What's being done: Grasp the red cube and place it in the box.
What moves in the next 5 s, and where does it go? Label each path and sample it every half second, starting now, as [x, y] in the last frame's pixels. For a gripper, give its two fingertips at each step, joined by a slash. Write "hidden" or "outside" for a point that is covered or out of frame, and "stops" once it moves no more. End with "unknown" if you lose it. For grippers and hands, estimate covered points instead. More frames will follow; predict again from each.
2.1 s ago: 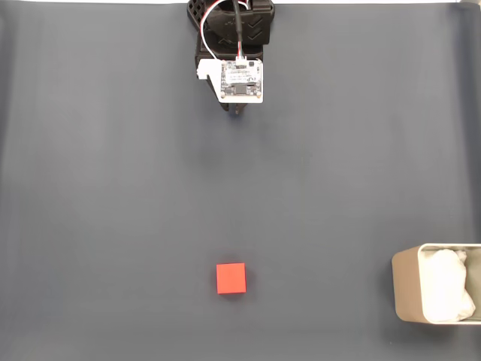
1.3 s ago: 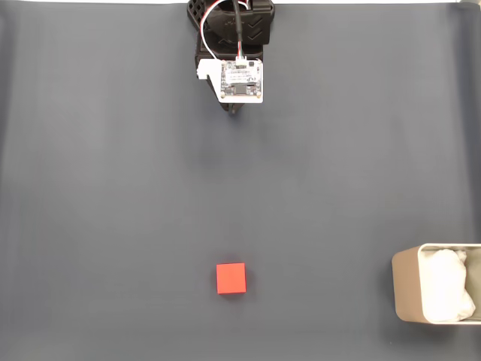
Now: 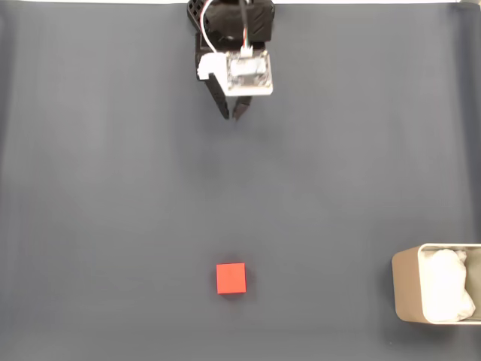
black robot gripper: [227, 118]/[234, 120] [237, 135]/[247, 136] [222, 156]/[231, 158] [217, 174]/[227, 176] [217, 192]/[228, 194] [219, 219]/[242, 224] [220, 242]/[262, 245] [217, 262]/[279, 261] [213, 277]/[278, 275] [212, 278]/[275, 277] [211, 279]/[273, 279]

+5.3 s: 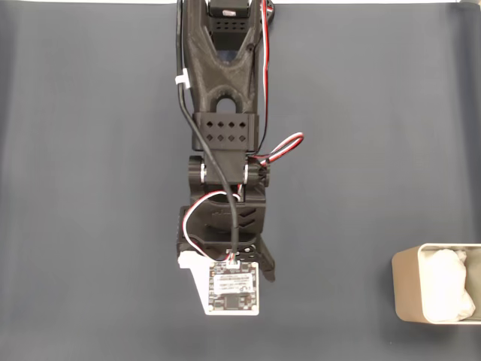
red cube: hidden hidden hidden [231, 278] [231, 278] [232, 278] [232, 278] [233, 277] hidden hidden [337, 277]
black robot gripper: [210, 280]/[271, 281] [211, 280]/[271, 281] [211, 279]/[270, 281] [211, 279]/[269, 281] [214, 279]/[261, 280] [217, 280]/[254, 279] [219, 280]/[247, 279] [219, 279]/[248, 278] [222, 279]/[253, 278] [257, 282]/[292, 277] [300, 285]/[339, 275]

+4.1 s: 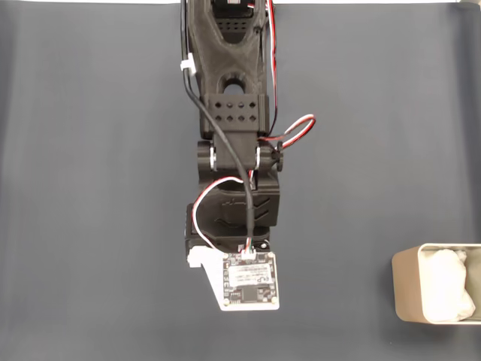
red cube: hidden hidden [337, 277] [372, 274] [416, 271] [452, 270] [458, 277] [465, 278] [466, 281] stops
black robot gripper: [222, 280]/[254, 278] [266, 283]/[301, 276] [309, 285]/[348, 274] [353, 285]/[392, 269] [398, 283]/[434, 264] [435, 284]/[469, 261] [441, 291]/[476, 267] [448, 292]/[479, 268] [450, 296]/[479, 272] stops

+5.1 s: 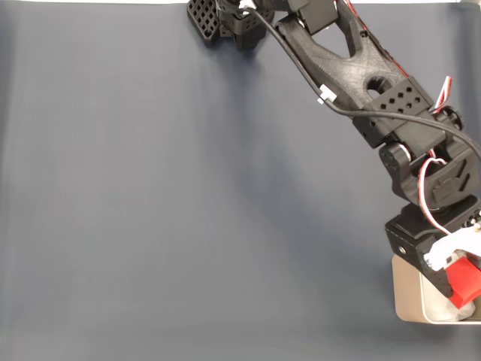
red cube: [464, 282] [452, 280] [440, 277] [435, 276] stops
black robot gripper: [449, 296]/[479, 272] [451, 296]/[479, 262] [453, 296]/[479, 252] [453, 297]/[479, 248] [454, 297]/[479, 248] [453, 298]/[479, 250] [314, 317]/[326, 317] [231, 181]/[241, 183] [223, 137]/[232, 138] [224, 111]/[230, 114] [225, 111]/[232, 113]

